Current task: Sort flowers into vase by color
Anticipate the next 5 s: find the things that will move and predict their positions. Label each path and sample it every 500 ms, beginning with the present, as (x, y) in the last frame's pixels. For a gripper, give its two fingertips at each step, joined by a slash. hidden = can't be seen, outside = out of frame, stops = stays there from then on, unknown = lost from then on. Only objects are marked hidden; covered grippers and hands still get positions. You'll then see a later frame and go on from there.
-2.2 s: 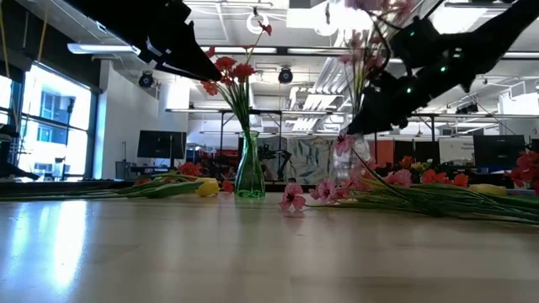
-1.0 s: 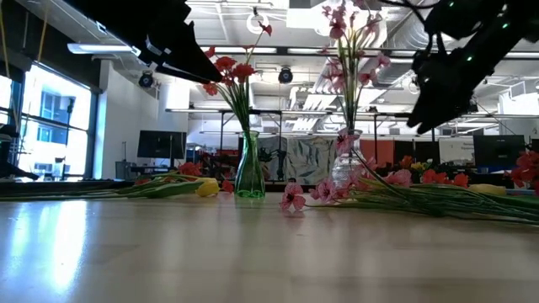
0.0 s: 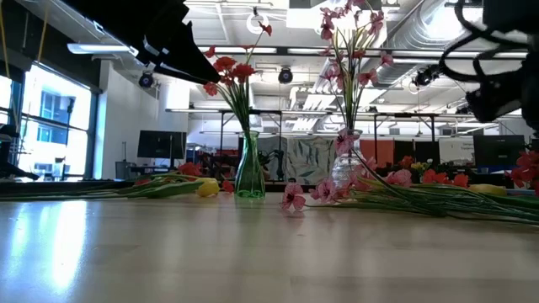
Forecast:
yellow tulip: (514, 196) (510, 192) (486, 149) (432, 38) (381, 40) (382, 37) (386, 35) (370, 34) (365, 50) (363, 72) (361, 93)
crimson flower bunch: (529, 173) (528, 176) (515, 185) (488, 185) stops
red carnation bunch: (476, 192) (473, 192) (462, 192) (456, 192) stops
pink flower bunch with long stems: (392, 194) (390, 194) (382, 194) stops
robot's left gripper: (209, 80)/(219, 79) (209, 80)/(219, 79) (209, 81)/(219, 80) (217, 75)/(226, 71) (285, 48)/(290, 36) (239, 73)/(243, 69) (231, 91)/(240, 89) stops
robot's right gripper: outside outside (534, 152)/(534, 152) (441, 27)/(441, 27) outside (400, 6)/(400, 6) (394, 15)/(394, 15) (365, 20)/(365, 20) (360, 27)/(360, 27) (359, 59)/(359, 59) (360, 89)/(360, 89)

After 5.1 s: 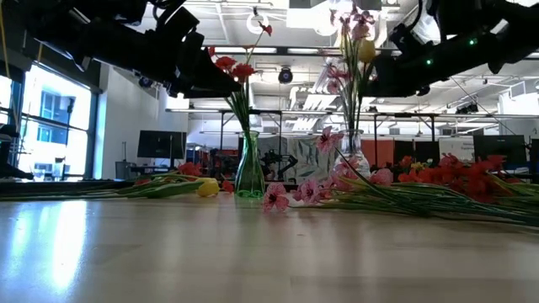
crimson flower bunch: (488, 185) (488, 185) (488, 185) (494, 185) (488, 150) (455, 63) (409, 47) (363, 31) (335, 21) hidden (229, 21)
red carnation bunch: (456, 192) (456, 192) (456, 192) (456, 192) (448, 192) (428, 192) stops
pink flower bunch with long stems: (379, 194) (379, 194) (379, 194) (379, 194) (374, 194) (360, 194) stops
robot's left gripper: (231, 93)/(240, 89) (232, 92)/(240, 88) (227, 95)/(234, 91) (203, 114)/(211, 114) (217, 98)/(225, 95) (235, 48)/(237, 34) (290, 38)/(288, 19) (350, 10)/outside outside (267, 56)/(267, 56) (243, 33)/(243, 33)
robot's right gripper: (360, 94)/(362, 95) (403, 94)/(414, 94) (464, 115)/(468, 123) outside (535, 193)/(533, 194) (471, 63)/(471, 64) outside outside outside outside (351, 74)/(352, 82)

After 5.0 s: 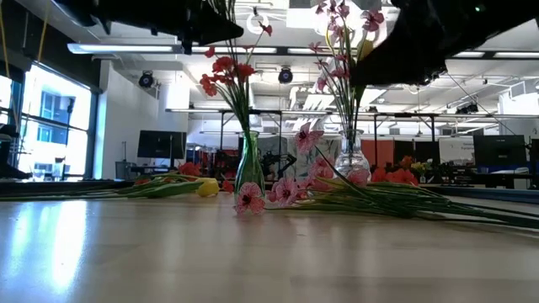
crimson flower bunch: (229, 21) (231, 35) (233, 49) (235, 63) (235, 77) (240, 80) (244, 78) (246, 78) (245, 80) (240, 85) (233, 85)
green glass vase: (249, 167) (244, 167) (238, 167) (234, 167) stops
robot's left gripper: (243, 33)/(243, 33) (247, 49)/(247, 49) (249, 67)/(249, 67) (241, 87)/(241, 86) (227, 114)/(234, 111) (217, 107)/(223, 105) (205, 107)/(213, 106) (204, 88)/(208, 84) (249, 84)/(252, 82) (219, 74)/(221, 74) (197, 51)/(198, 50)
robot's right gripper: (351, 74)/(352, 82) (359, 79)/(362, 86) (359, 79)/(362, 86) (360, 77)/(361, 86) (360, 77)/(361, 86) (360, 78)/(362, 87) (363, 80)/(363, 89) (365, 84)/(365, 93) (363, 81)/(364, 90) (363, 82)/(364, 91) (372, 81)/(370, 90)

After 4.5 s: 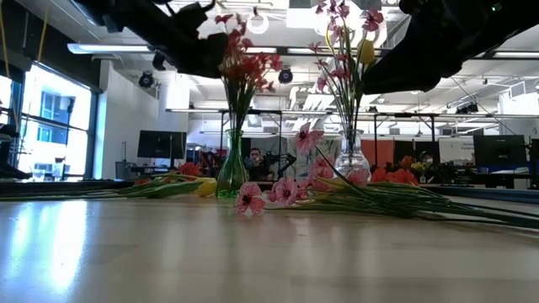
yellow tulip: (147, 191) (147, 191) (147, 191) (147, 191) (161, 164) (197, 95) (228, 47) hidden hidden hidden (399, 38)
robot's left gripper: (219, 74)/(221, 74) (197, 51)/(198, 50) (108, 155)/(109, 155) (108, 198)/(108, 201) (118, 197)/(118, 198) (176, 115)/(176, 115) (240, 3)/(240, 3) (284, 14)/(284, 14) (284, 23)/(284, 23) (270, 92)/(271, 88) (270, 92)/(271, 87)
robot's right gripper: (363, 82)/(364, 91) (372, 81)/(370, 90) (406, 55)/(394, 73) (462, 72)/(445, 89) (448, 66)/(434, 82) (399, 77)/(392, 87) (322, 18)/(314, 40) outside/(290, 9) outside/(281, 1) (349, 27)/(350, 28) (394, 50)/(394, 50)

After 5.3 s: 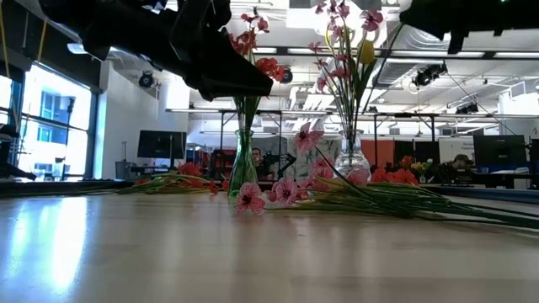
yellow tulip: (396, 35) (371, 46) (363, 69) (363, 91) (359, 88) stops
red carnation bunch: (428, 192) (428, 192) (428, 192) (428, 192) (428, 192) (428, 192) (422, 193) (420, 166) (405, 71) (342, 36) (326, 30)
pink flower bunch with long stems: (360, 194) (360, 194) (360, 194) (360, 194) (360, 194) (360, 194) (359, 195) (348, 196) (333, 198) stops
robot's left gripper: (270, 92)/(272, 87) (273, 83)/(275, 78) (273, 84)/(275, 78) (273, 84)/(275, 78) (258, 100)/(258, 96) (197, 108)/(196, 106) (199, 110)/(198, 108) (196, 115)/(195, 114) (219, 90)/(216, 85) (293, 46)/(293, 38) (316, 22)/(310, 6)
robot's right gripper: (399, 18)/(399, 18) (368, 42)/(368, 42) (357, 76)/(357, 77) (355, 92)/(362, 98) (408, 98)/(417, 108) (468, 141)/(477, 152) (432, 208)/(444, 211) (490, 183)/(491, 183) (418, 84)/(418, 84) (332, 21)/(332, 21) (310, 7)/(310, 7)

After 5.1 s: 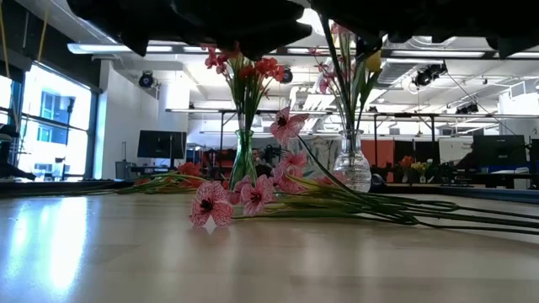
red carnation bunch: (326, 29) (313, 36) (303, 40) (278, 38) (216, 34) (236, 42) (237, 45) (239, 66) (241, 78) (245, 93) (244, 94)
robot's left gripper: (311, 30)/(304, 15) outside (322, 2)/outside (324, 7)/(324, 5) (234, 44)/(234, 44) (250, 46)/(250, 46) (250, 48)/(250, 48) (250, 77)/(252, 76) (235, 104)/(243, 100) (236, 125)/(243, 123) (217, 119)/(223, 116)
robot's right gripper: (314, 3)/(314, 3) (306, 34)/(306, 34) (297, 44)/(297, 45) (298, 43)/(298, 52) (342, 103)/(346, 108) (335, 108)/(340, 113) (334, 108)/(339, 114) (334, 107)/(339, 114) (334, 107)/(338, 115) (335, 106)/(337, 115) (338, 117)/(341, 124)

